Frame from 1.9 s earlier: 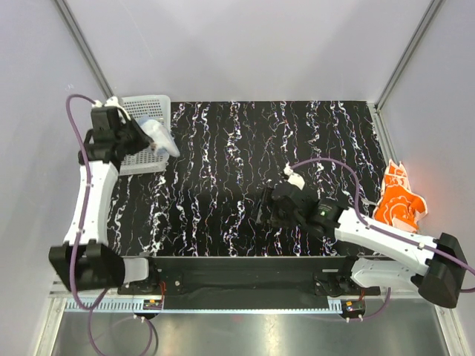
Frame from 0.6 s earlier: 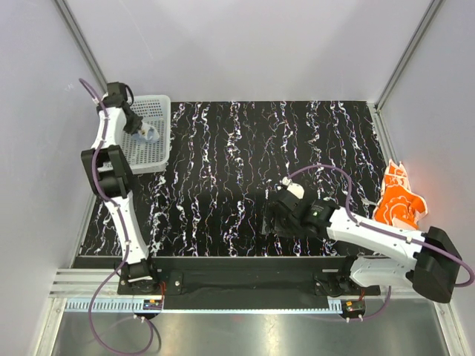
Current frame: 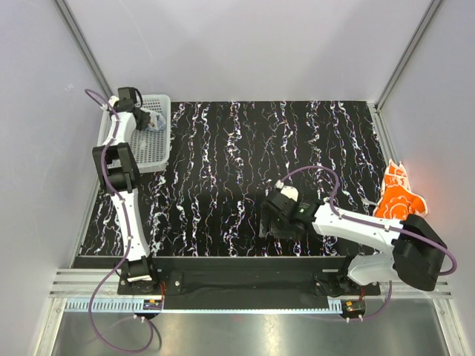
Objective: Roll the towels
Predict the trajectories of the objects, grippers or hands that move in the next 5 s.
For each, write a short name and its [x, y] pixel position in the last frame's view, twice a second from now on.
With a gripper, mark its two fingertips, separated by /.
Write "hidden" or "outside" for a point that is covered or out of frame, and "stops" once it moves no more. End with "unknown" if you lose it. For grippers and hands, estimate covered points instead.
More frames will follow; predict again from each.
orange floral towel: [399, 202] [399, 202] [399, 202] [399, 202] [399, 202] [399, 202] [399, 202] [397, 203] [337, 198] [301, 197] [297, 194]
robot's left gripper: [147, 125]/[147, 123] [148, 126]/[148, 124] [148, 129]/[149, 118] [139, 132]/[141, 114] [132, 118]/[139, 95] [201, 161]/[225, 159] [191, 219]/[215, 224] [191, 218]/[215, 223] [188, 216]/[212, 220] [184, 213]/[209, 217] [184, 213]/[209, 217]
robot's right gripper: [261, 234]/[284, 237] [260, 236]/[282, 238] [257, 236]/[279, 238] [256, 233]/[278, 236] [282, 201]/[305, 209] [343, 186]/[361, 202] [364, 195]/[380, 213] [370, 210]/[376, 217] [310, 192]/[310, 192] [264, 171]/[285, 183] [293, 202]/[313, 212]

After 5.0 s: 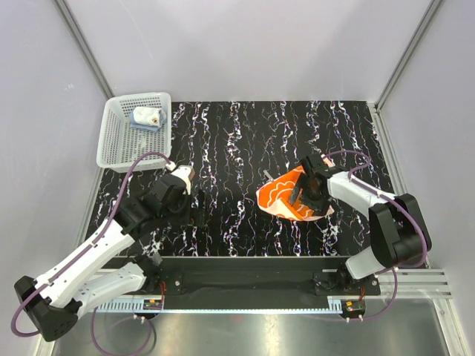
orange floral towel: [297, 194] [301, 193] [282, 206] [271, 214] [274, 212] [275, 211] [279, 211] [279, 211] [278, 210] [275, 210] [269, 211]
robot's left gripper: [183, 213]/[209, 217] [183, 213]/[209, 216] [183, 213]/[208, 216] [196, 210]/[220, 212] [240, 207]/[258, 213] [239, 212]/[253, 218] [241, 211]/[259, 218] [244, 211]/[262, 217] [247, 214]/[259, 218] [245, 216]/[245, 216] [216, 206]/[216, 206]
robot's right gripper: [292, 205]/[312, 214] [290, 217]/[291, 218] [220, 218]/[242, 221] [272, 187]/[296, 196] [278, 210]/[300, 217] [277, 213]/[298, 220] [278, 214]/[299, 221] [279, 213]/[299, 220] [281, 216]/[300, 224] [279, 216]/[294, 222] [269, 211]/[286, 216]

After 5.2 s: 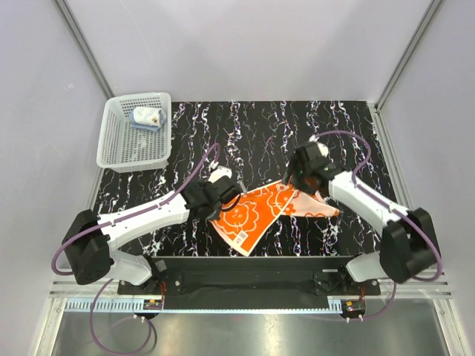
orange floral towel: [266, 212] [263, 210] [260, 210] [259, 208] [256, 203] [257, 207] [262, 209] [259, 199] [256, 188] stops
robot's left gripper: [209, 210]/[209, 210] [201, 213]/[201, 213] [199, 212]/[199, 212] [198, 211]/[198, 211] [190, 198]/[190, 198] [184, 184]/[184, 184] [204, 180]/[204, 180] [201, 167]/[201, 167] [183, 166]/[200, 165] [179, 154]/[203, 152] [173, 201]/[196, 196]
robot's right gripper: [282, 182]/[299, 189] [293, 175]/[307, 181] [291, 174]/[297, 176] [294, 180]/[294, 180] [318, 157]/[318, 157] [349, 176]/[349, 176] [320, 178]/[320, 178] [317, 161]/[317, 161] [310, 149]/[323, 156] [316, 152]/[336, 163] [316, 199]/[333, 213]

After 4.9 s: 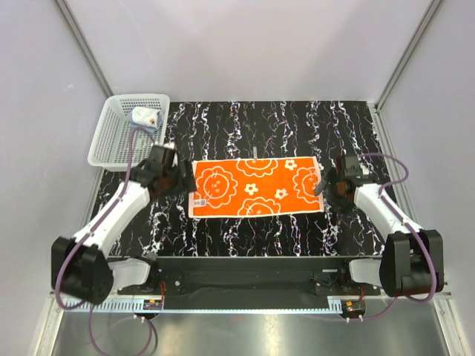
robot's left gripper: [173, 193]/[196, 189] [180, 215]/[202, 208] [184, 217]/[204, 210] [189, 217]/[201, 212] [195, 215]/[195, 215] [190, 217]/[190, 217] [187, 202]/[187, 202] [186, 183]/[186, 183] [188, 173]/[188, 173] [180, 170]/[201, 164] [168, 154]/[192, 148]
robot's right gripper: [317, 194]/[334, 208] [315, 207]/[328, 218] [320, 209]/[322, 211] [321, 210]/[321, 210] [320, 210]/[320, 210] [324, 211]/[324, 211] [324, 200]/[324, 200] [319, 177]/[319, 177] [318, 173]/[318, 173] [315, 162]/[329, 173] [323, 173]/[337, 185]

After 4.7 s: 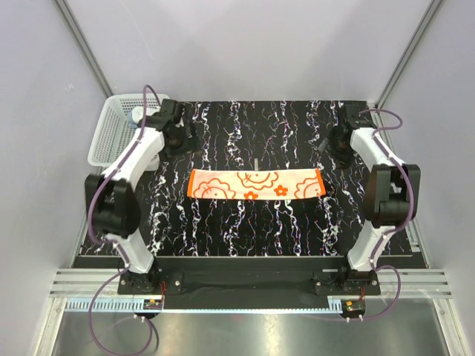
orange floral towel: [256, 185] [256, 185] [256, 185] [256, 185] [263, 186] [270, 188] [260, 185] [250, 185] [244, 187] stops
robot's left gripper: [174, 160]/[198, 154] [181, 168]/[203, 161] [178, 170]/[200, 165] [177, 172]/[199, 166] [177, 173]/[199, 167] [168, 181]/[192, 178] [161, 184]/[186, 181] [156, 187]/[182, 183] stops
robot's right gripper: [320, 156]/[336, 167] [319, 191]/[330, 201] [317, 190]/[325, 198] [324, 190]/[327, 194] [328, 194]/[328, 194] [344, 179]/[344, 179] [290, 147]/[290, 147] [247, 152]/[247, 152] [228, 163]/[228, 163] [213, 183]/[215, 183] [203, 193]/[219, 191]

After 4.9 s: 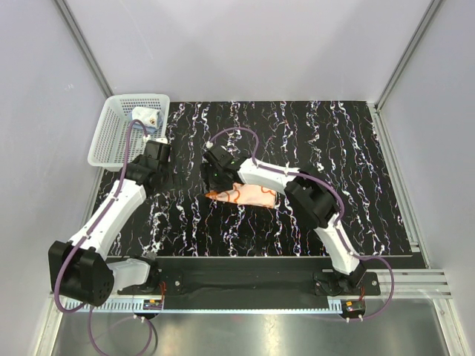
orange floral towel: [242, 190] [243, 188] [242, 188] [241, 188] [239, 188] [236, 187] [235, 190] [238, 201] [251, 212] stops
robot's left gripper: [154, 188]/[180, 185] [155, 188]/[181, 185] [188, 184]/[213, 184] [208, 183]/[227, 183] [221, 182]/[221, 182] [201, 175]/[218, 175] [204, 190]/[211, 189] [197, 206]/[214, 203] [193, 202]/[214, 199] [237, 216]/[254, 219] [229, 221]/[245, 222]
robot's right gripper: [204, 193]/[218, 191] [221, 175]/[241, 175] [256, 196]/[269, 199] [255, 199]/[268, 202] [253, 199]/[265, 202] [249, 198]/[261, 202] [249, 199]/[261, 203] [255, 205]/[268, 210] [261, 218]/[278, 221] [259, 220]/[264, 222] [261, 230]/[264, 231]

